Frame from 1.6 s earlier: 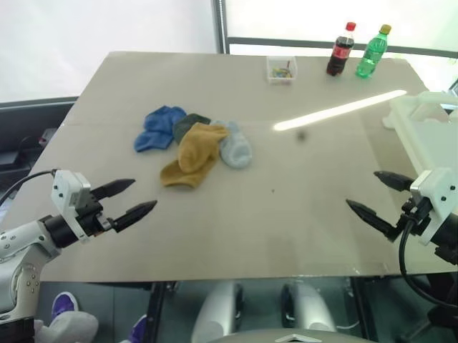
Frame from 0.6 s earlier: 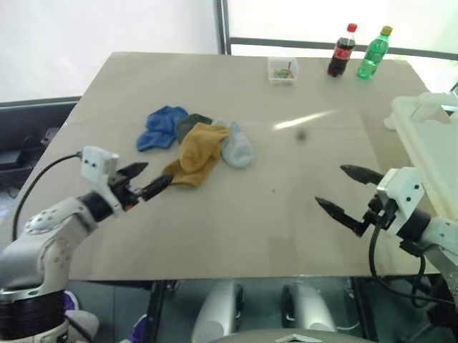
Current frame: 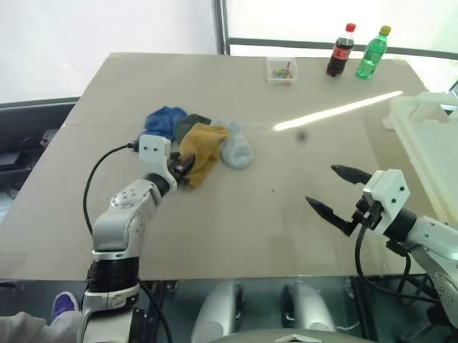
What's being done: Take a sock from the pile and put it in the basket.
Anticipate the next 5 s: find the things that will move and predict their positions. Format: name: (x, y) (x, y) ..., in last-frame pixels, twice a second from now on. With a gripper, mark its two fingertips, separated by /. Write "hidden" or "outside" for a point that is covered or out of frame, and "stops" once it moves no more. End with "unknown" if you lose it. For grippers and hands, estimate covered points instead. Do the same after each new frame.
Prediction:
mustard yellow sock: (199, 145) (205, 157) (211, 168) (203, 171) (196, 169) (204, 184) (217, 203) (237, 211) (258, 219) (259, 185) (258, 197)
mustard yellow sock: (189, 166) (186, 172) (183, 178) (174, 176) (166, 168) (174, 174) (188, 184) (210, 190) (232, 195) (237, 160) (231, 152)
light grey sock: (233, 144) (233, 144) (233, 144) (233, 143) (234, 143) (235, 142) (235, 142) (235, 142) (236, 142) (231, 133) (228, 127)
left gripper: (175, 152)/(195, 155) (190, 168)/(203, 171) (205, 184)/(212, 186) (194, 185)/(198, 188) (175, 179)/(178, 181) (182, 195)/(186, 197) (195, 215)/(199, 218) (215, 221)/(219, 225) (235, 227)/(239, 232) (238, 193)/(242, 195) (237, 207)/(241, 211)
right gripper: (331, 166)/(306, 197) (328, 168)/(303, 199) (326, 170)/(301, 201) (323, 170)/(299, 203) (319, 169)/(295, 202) (315, 169)/(292, 201) (315, 169)/(292, 201) (317, 169)/(295, 200) (320, 169)/(297, 200) (321, 168)/(297, 199) (320, 172)/(297, 203)

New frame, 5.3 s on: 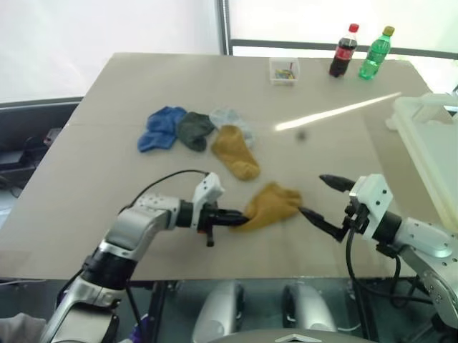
mustard yellow sock: (270, 207) (286, 217) (288, 214) (291, 216) (293, 218) (293, 217) (295, 219) (295, 222) (289, 225) stops
left gripper: (245, 214)/(250, 219) (260, 219)/(266, 226) (261, 203)/(265, 212) (261, 203)/(264, 209) (260, 203)/(263, 206) (257, 201)/(265, 210) (260, 206)/(265, 211) (260, 215)/(265, 218) (244, 196)/(254, 208) (229, 165)/(243, 178) (242, 165)/(256, 179)
right gripper: (319, 176)/(298, 207) (323, 193)/(303, 217) (316, 209)/(309, 213) (321, 211)/(314, 215) (326, 213)/(319, 217) (326, 212)/(319, 216) (327, 216)/(321, 220) (327, 218)/(321, 222) (330, 204)/(316, 221) (321, 188)/(305, 209) (320, 184)/(303, 205)

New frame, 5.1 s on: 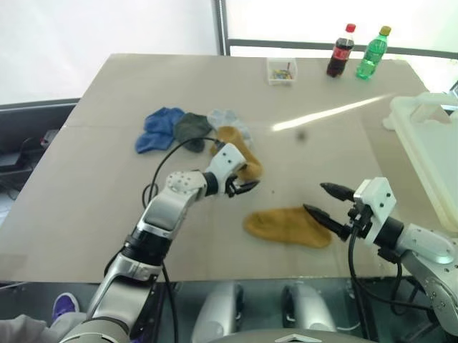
mustard yellow sock: (236, 153) (223, 173) (199, 189) (199, 189) (199, 189) (199, 188) (223, 199) (226, 201) (224, 202) (225, 197) (238, 189)
light grey sock: (230, 127) (234, 138) stops
left gripper: (245, 166)/(260, 181) (224, 194)/(228, 199) (191, 203)/(198, 212) (189, 187)/(199, 201) (196, 168)/(213, 172) (205, 168)/(212, 171) (240, 188)/(244, 193) (229, 177)/(236, 194) (200, 202)/(213, 213) (199, 203)/(204, 206) (208, 180)/(215, 187)
right gripper: (320, 184)/(303, 204) (317, 185)/(301, 207) (309, 186)/(294, 208) (304, 184)/(290, 207) (303, 184)/(289, 207) (304, 185)/(290, 208) (311, 185)/(295, 204) (289, 173)/(272, 192) (263, 172)/(249, 191) (252, 184)/(248, 189) (273, 184)/(266, 189)

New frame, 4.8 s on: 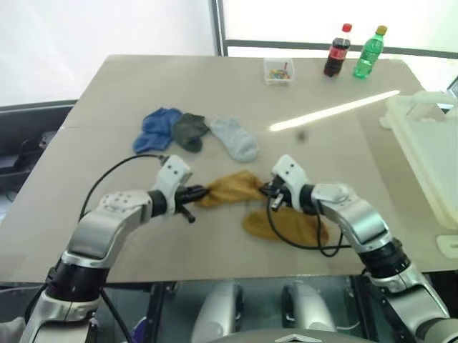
mustard yellow sock: (231, 189) (249, 188) (254, 187) (252, 183) (266, 194) (282, 209) (285, 215) (288, 220) stops
left gripper: (205, 187)/(210, 190) (211, 169)/(223, 181) (211, 176)/(227, 185) (218, 179)/(225, 182) (233, 187)/(239, 191) (248, 196)/(256, 204) (252, 201)/(265, 217) (250, 203)/(267, 225) (235, 199)/(250, 219) (246, 201)/(260, 220) (251, 211)/(264, 229)
right gripper: (263, 186)/(259, 189) (288, 179)/(276, 189) (295, 172)/(280, 184) (285, 176)/(279, 181) (299, 187)/(293, 192) (316, 204)/(310, 209) (320, 214)/(313, 218) (325, 220)/(316, 229) (323, 209)/(320, 213) (308, 220)/(304, 224) (307, 220)/(303, 223)

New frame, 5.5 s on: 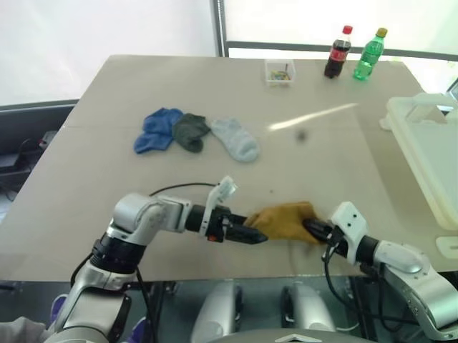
mustard yellow sock: (288, 224) (290, 224) (293, 224) (298, 225) (301, 225) (306, 224) (318, 216) (323, 212) (319, 209) (317, 210) (319, 214)
mustard yellow sock: (287, 221) (290, 221) (293, 221) (297, 222) (301, 222) (306, 221) (318, 214) (323, 210) (319, 207) (318, 209) (319, 213)
left gripper: (256, 222)/(268, 238) (261, 218)/(271, 235) (268, 214)/(278, 230) (281, 217)/(291, 232) (295, 221)/(305, 231) (309, 219)/(318, 225) (331, 205)/(337, 206) (337, 199)/(342, 197) (315, 200)/(323, 209) (273, 193)/(280, 224) (260, 190)/(267, 223)
right gripper: (306, 219)/(302, 223) (306, 220)/(302, 224) (306, 220)/(303, 224) (307, 217)/(304, 222) (309, 213)/(305, 218) (314, 209)/(310, 215) (332, 204)/(327, 208) (336, 186)/(321, 206) (332, 195)/(318, 209) (331, 197)/(316, 210) (325, 208)/(318, 213)

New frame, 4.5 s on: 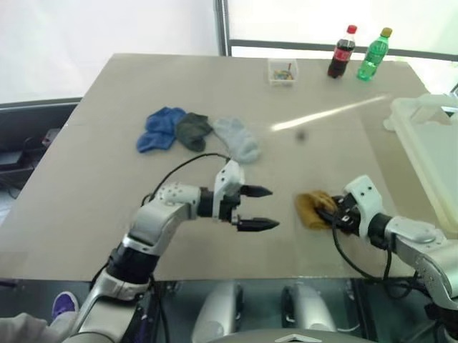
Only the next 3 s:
mustard yellow sock: (317, 210) (319, 214) (353, 171) (413, 136) (436, 133) stops
mustard yellow sock: (318, 209) (319, 213) (353, 169) (413, 135) (436, 131) stops
left gripper: (273, 193)/(280, 224) (260, 190)/(267, 223) (273, 168)/(282, 202) (285, 145)/(300, 176) (281, 141)/(301, 169) (286, 142)/(302, 171) (218, 159)/(238, 182)
right gripper: (331, 197)/(316, 210) (325, 208)/(318, 213) (357, 166)/(352, 169) (417, 130)/(413, 135) (436, 124)/(432, 136) (444, 125)/(436, 131) (359, 163)/(329, 177)

